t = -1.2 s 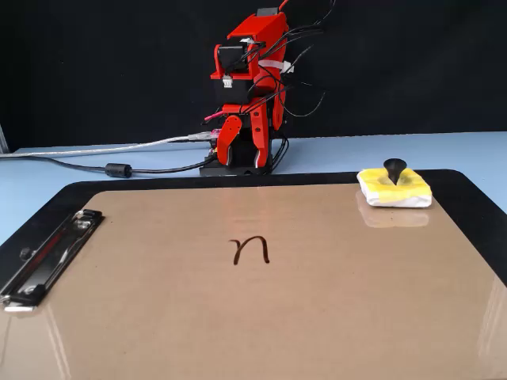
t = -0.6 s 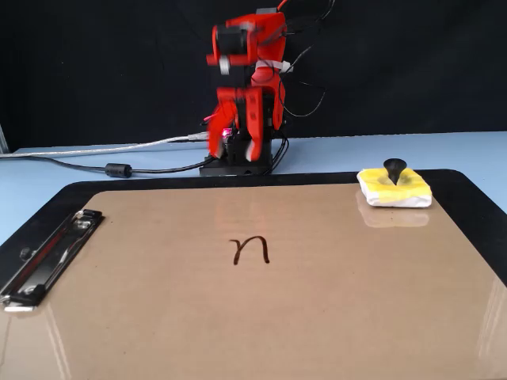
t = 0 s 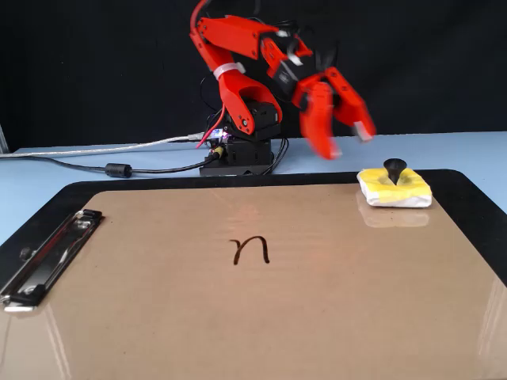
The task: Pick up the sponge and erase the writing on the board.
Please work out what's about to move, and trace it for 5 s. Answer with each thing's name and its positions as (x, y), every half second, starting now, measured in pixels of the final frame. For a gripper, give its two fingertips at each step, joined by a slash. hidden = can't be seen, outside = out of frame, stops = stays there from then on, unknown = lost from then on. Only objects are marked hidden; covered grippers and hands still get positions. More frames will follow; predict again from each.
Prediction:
yellow and white sponge with black knob: (394, 187) (394, 187) (394, 187) (395, 188) (411, 174) (309, 201) (226, 241) (225, 258) (238, 232) (252, 220) (267, 217)
red robot gripper: (334, 158)/(368, 140) (381, 155)/(402, 142) (391, 186)/(411, 171) (400, 188)/(411, 176) (412, 176)/(427, 163) (300, 203)/(320, 198) (207, 243)/(232, 244) (205, 257)/(231, 259) (223, 234)/(242, 234) (241, 223)/(258, 223) (260, 222)/(275, 220)

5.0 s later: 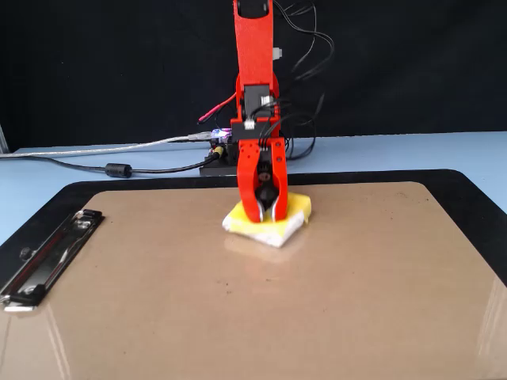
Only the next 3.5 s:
yellow and white sponge with black knob: (267, 217) (276, 245) (365, 185) (395, 173) (403, 177) (402, 191) stops
red robot gripper: (260, 222)/(275, 220) (271, 253)/(288, 251) (370, 191)/(385, 181) (407, 178)/(419, 166) (416, 173)/(431, 160) (367, 141)/(400, 125) (247, 148)/(283, 146) (223, 167)/(257, 168)

